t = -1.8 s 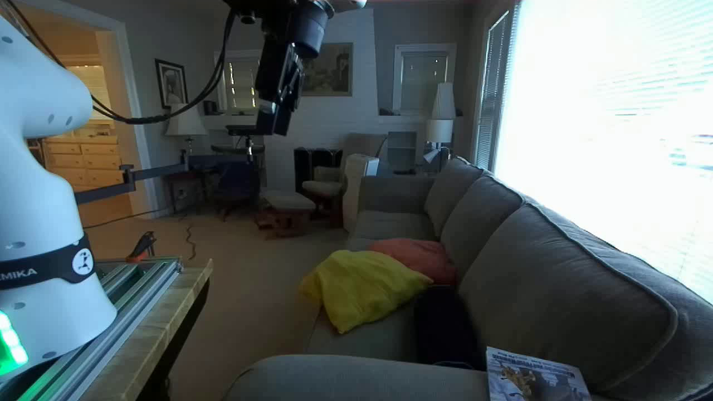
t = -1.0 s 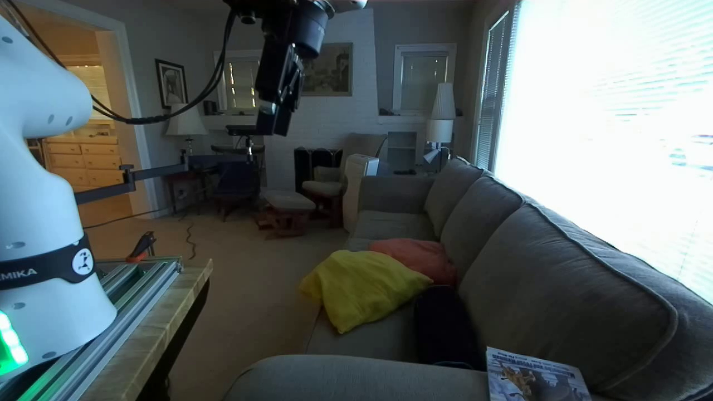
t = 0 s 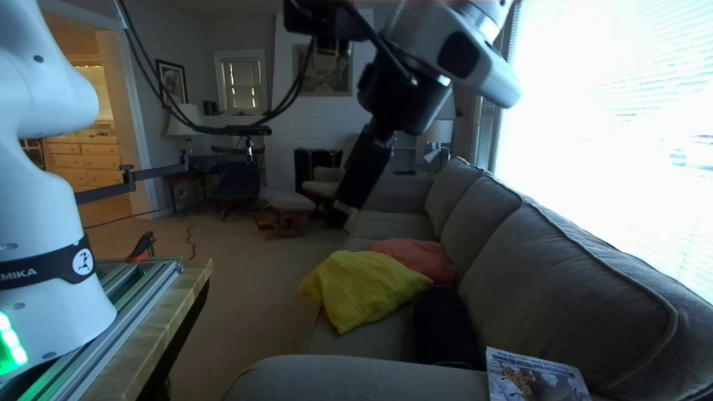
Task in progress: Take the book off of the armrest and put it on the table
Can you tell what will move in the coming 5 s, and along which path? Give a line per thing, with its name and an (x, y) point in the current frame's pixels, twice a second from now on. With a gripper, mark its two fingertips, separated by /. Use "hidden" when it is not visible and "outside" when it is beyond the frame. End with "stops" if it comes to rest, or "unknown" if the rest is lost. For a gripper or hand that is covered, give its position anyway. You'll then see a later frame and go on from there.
gripper: (333, 224)/(347, 190) (424, 299)/(434, 249) (476, 375)/(485, 316) outside/(490, 382) outside outside outside outside outside outside outside

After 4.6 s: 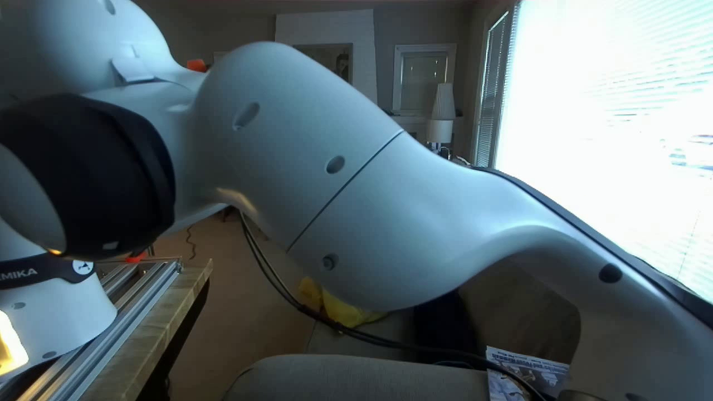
dinosaur children's book: (540, 390) (536, 394) (531, 397) (512, 396) (485, 392) (453, 326) (515, 332) (558, 359) (577, 374) hidden hidden
gripper: outside outside outside outside outside (472, 312)/(471, 304) (534, 269)/(532, 262) (527, 341)/(529, 333) (534, 344)/(536, 335) outside outside

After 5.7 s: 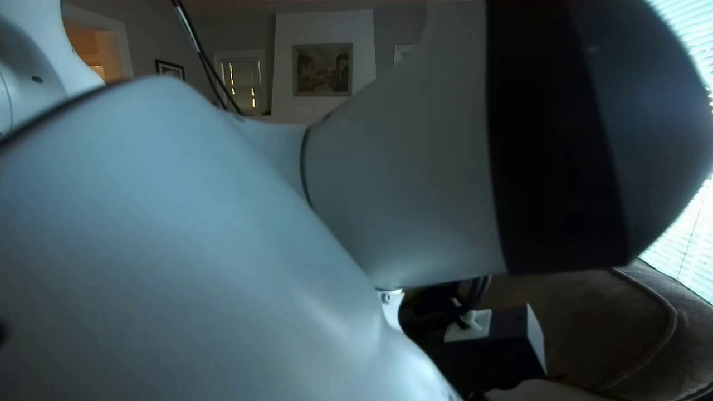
gripper: outside outside outside outside outside outside outside outside outside outside/(451, 365) (365, 285)/(375, 257)

